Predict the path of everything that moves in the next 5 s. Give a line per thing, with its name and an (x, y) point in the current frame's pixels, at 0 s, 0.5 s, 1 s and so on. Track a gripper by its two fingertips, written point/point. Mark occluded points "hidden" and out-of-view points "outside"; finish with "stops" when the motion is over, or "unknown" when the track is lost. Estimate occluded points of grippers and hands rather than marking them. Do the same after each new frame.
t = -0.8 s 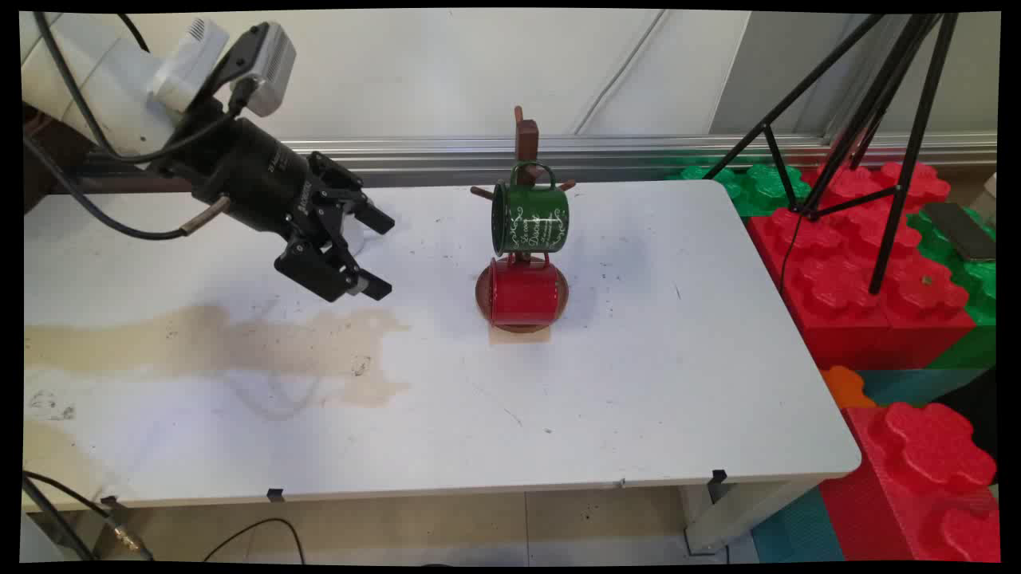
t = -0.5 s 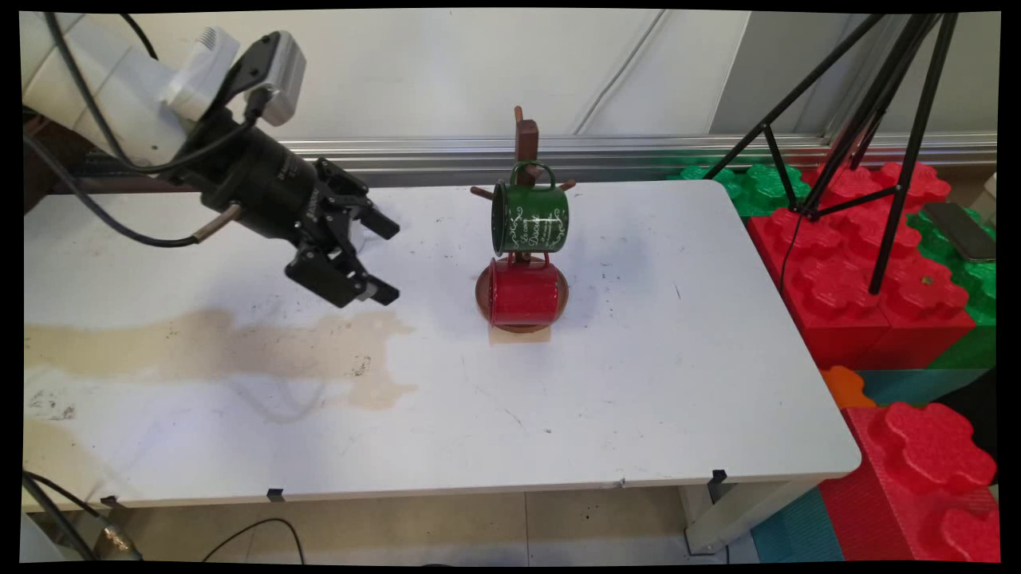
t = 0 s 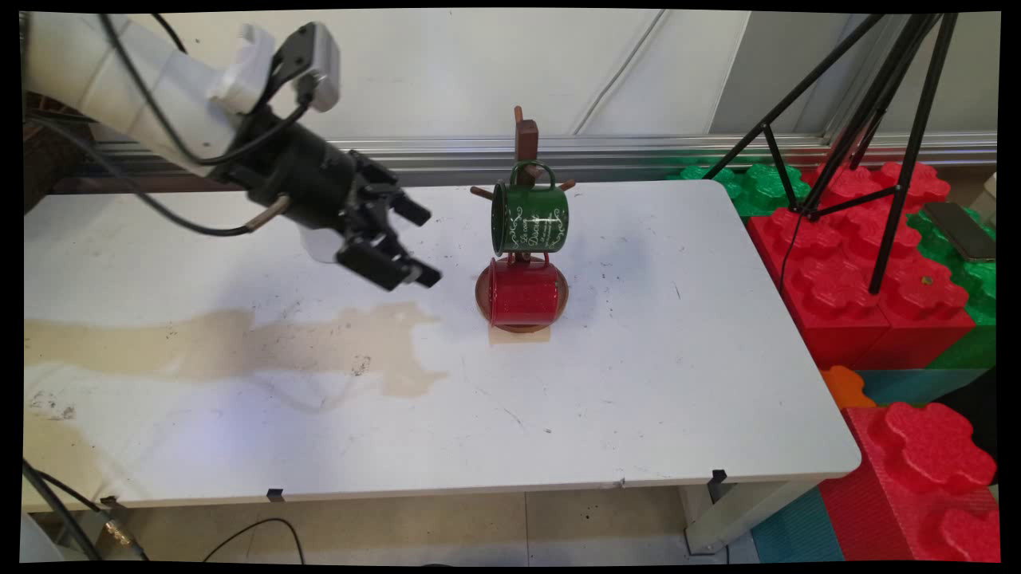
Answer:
green mug with white lettering: (531, 215) (531, 215) (531, 215) (531, 215) (531, 215) (537, 215) (534, 210) (542, 206) (530, 232) (510, 258) (459, 273)
black two-finger gripper: (437, 277)/(428, 218) (489, 258)/(466, 206) (524, 260)/(498, 214) (545, 262)/(520, 221) (554, 254)/(530, 224) (546, 240)/(539, 232) (542, 234)/(536, 228) (547, 231)/(541, 225) (528, 262)/(524, 254) (501, 291)/(500, 282) (447, 305)/(449, 296)

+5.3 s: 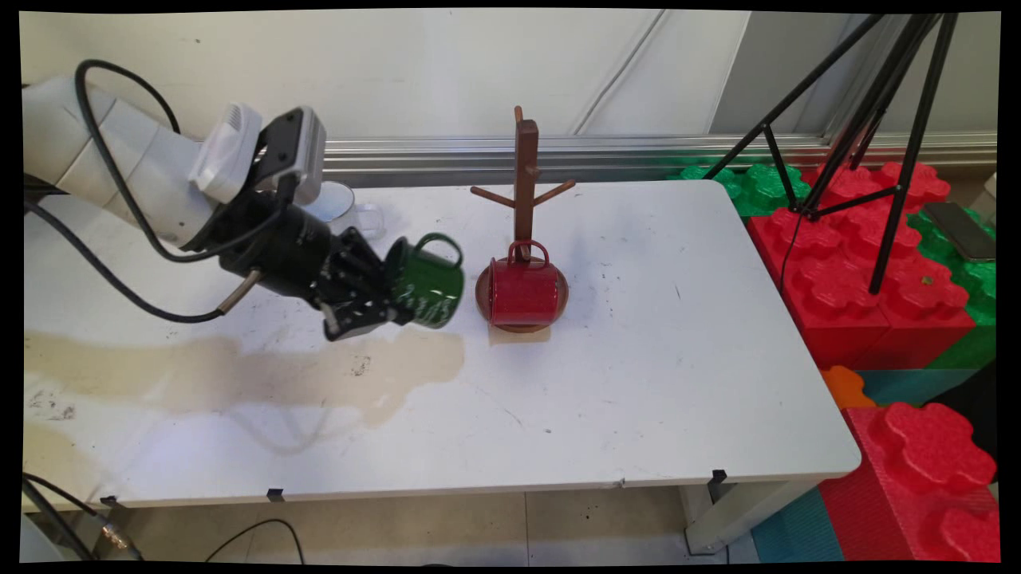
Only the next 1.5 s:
green mug with white lettering: (424, 285) (391, 300) (367, 317) (346, 335)
black two-finger gripper: (410, 316)/(413, 306) (378, 329)/(381, 319) (355, 345)/(359, 335) (335, 361)/(338, 351)

